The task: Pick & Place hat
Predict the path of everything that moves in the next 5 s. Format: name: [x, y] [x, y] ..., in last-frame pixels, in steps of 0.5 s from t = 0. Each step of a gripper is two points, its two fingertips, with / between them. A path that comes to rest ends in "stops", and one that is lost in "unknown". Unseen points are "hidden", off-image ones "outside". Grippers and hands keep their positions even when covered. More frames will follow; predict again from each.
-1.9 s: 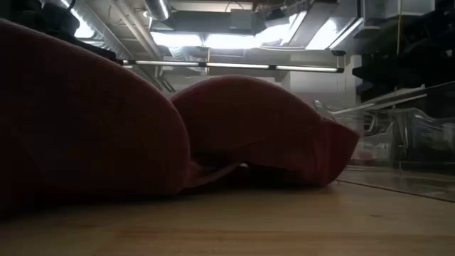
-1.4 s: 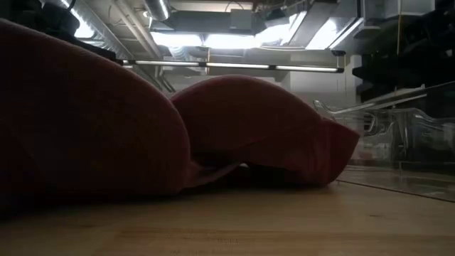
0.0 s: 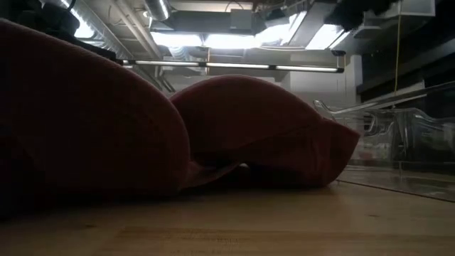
dark grey baseball cap: hidden hidden hidden hidden hidden hidden hidden hidden hidden [252, 89] [235, 43]
left gripper: [122, 61]/[118, 65] [122, 61]/[118, 65] [122, 61]/[118, 65] [122, 61]/[118, 65] [122, 61]/[118, 65] [122, 61]/[118, 65] [122, 61]/[118, 65] [122, 61]/[118, 65] [122, 61]/[118, 65] [122, 61]/[118, 65] [114, 28]/[122, 46]
right gripper: [328, 9]/[326, 22] [295, 4]/[294, 14] [262, 0]/[263, 6] [239, 21]/[242, 41] [232, 50]/[235, 63] [262, 68]/[257, 78] [278, 99]/[284, 105] [286, 121]/[298, 124] [284, 132]/[291, 132] [279, 89]/[284, 90] [245, 16]/[247, 21]

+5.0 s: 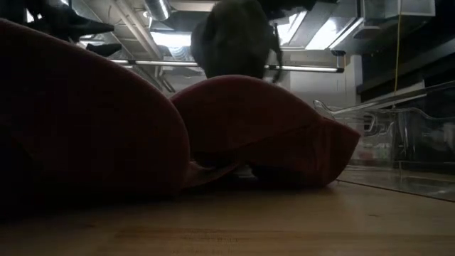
dark grey baseball cap: [235, 43] [220, 30] [209, 23] [205, 20] [216, 21] [214, 20] [207, 20] [192, 21] [150, 27] [169, 30] [170, 30]
left gripper: [114, 28]/[122, 46] [114, 0]/[124, 13] [156, 0]/[161, 0] [186, 0]/[189, 6] [198, 0]/[199, 13] [199, 0]/[198, 23] [194, 7]/[192, 24] [184, 12]/[182, 19] [161, 0]/[158, 2] stops
right gripper: [245, 16]/[247, 21] [226, 4]/[227, 9] [216, 0]/[218, 4] [213, 0]/[215, 1] [219, 0]/[220, 1] [218, 0]/[219, 1] [214, 0]/[215, 2] [211, 0]/[212, 5] [216, 2]/[218, 13] [216, 7]/[218, 18] [199, 0]/[202, 2]

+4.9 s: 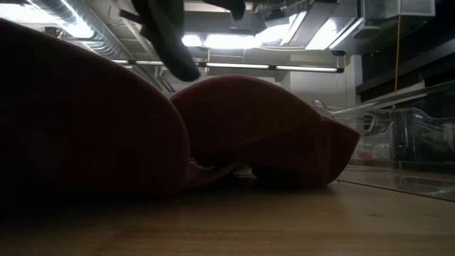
dark grey baseball cap: [165, 30] [188, 30] [188, 30] [196, 18] [210, 27] [245, 44] [280, 62] [307, 78] [308, 89] [312, 98] [319, 110]
left gripper: [156, 0]/[154, 2] [173, 6]/[171, 11] [175, 4]/[172, 10] [178, 0]/[175, 6] [192, 0]/[189, 24] outside outside outside outside outside outside
right gripper: [199, 0]/[202, 1] [199, 0]/[202, 9] [193, 0]/[196, 13] [199, 3]/[200, 9] [212, 13]/[213, 18] [246, 31]/[248, 36] [280, 48]/[282, 53] [308, 66]/[311, 70] [314, 82]/[317, 86] [319, 93]/[323, 97] [327, 104]/[335, 110]

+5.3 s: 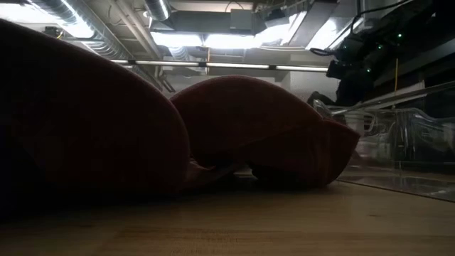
left gripper: outside outside outside [178, 32]/[170, 40] [191, 75]/[178, 80] [191, 107]/[176, 111] [183, 122]/[174, 124] [177, 111]/[173, 112] [169, 68]/[165, 70] [160, 26]/[157, 28] [155, 0]/[152, 2]
right gripper: [333, 110]/[343, 117] [305, 87]/[314, 95] [277, 63]/[285, 74] [253, 49]/[262, 63] [247, 50]/[257, 65] [248, 53]/[257, 68] [248, 59]/[259, 72] [248, 56]/[259, 69] [241, 35]/[248, 43] [233, 13]/[238, 16] [229, 0]/[232, 0]

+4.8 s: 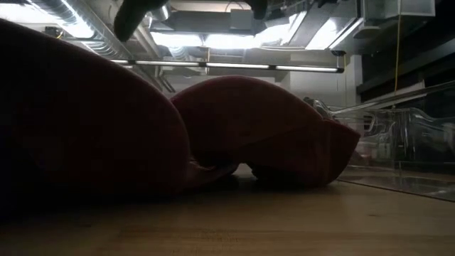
grey-green cap: [136, 9] [171, 9] [191, 9] [197, 20] [193, 21] [187, 18] [181, 16] [194, 25] [217, 40] [227, 52] [221, 55]
left gripper: [155, 0]/[152, 2] outside outside [186, 0]/[183, 2] outside outside outside outside outside outside [229, 25]/[214, 28]
right gripper: [229, 0]/[232, 0] [229, 0]/[232, 0] outside [224, 0]/[226, 4] [222, 0]/[224, 4] [219, 0]/[222, 5] [216, 0]/[219, 6] [220, 0]/[221, 5] [231, 16]/[232, 21] [236, 32]/[238, 36] [232, 37]/[234, 42]

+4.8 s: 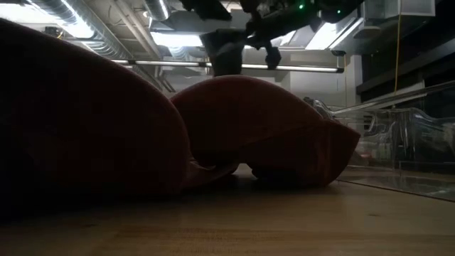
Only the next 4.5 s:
grey-green cap: [225, 57] [215, 53] [217, 53] [214, 51] [197, 43] [196, 37] [195, 31] [195, 29] [193, 32] [191, 31]
left gripper: [232, 17]/[219, 19] [225, 37]/[208, 41] [219, 38]/[213, 41] [213, 28]/[208, 31] [192, 9]/[188, 11] [187, 8]/[183, 11] [182, 7]/[178, 11] [181, 6]/[176, 10] [177, 2]/[173, 5] [174, 0]/[170, 2]
right gripper: [235, 38]/[236, 42] [229, 36]/[230, 41] [227, 36]/[229, 41] [225, 24]/[226, 33] [229, 2]/[230, 22] [236, 7]/[239, 25] [244, 12]/[247, 29] [242, 17]/[246, 35] [225, 16]/[227, 38] [216, 12]/[214, 32]

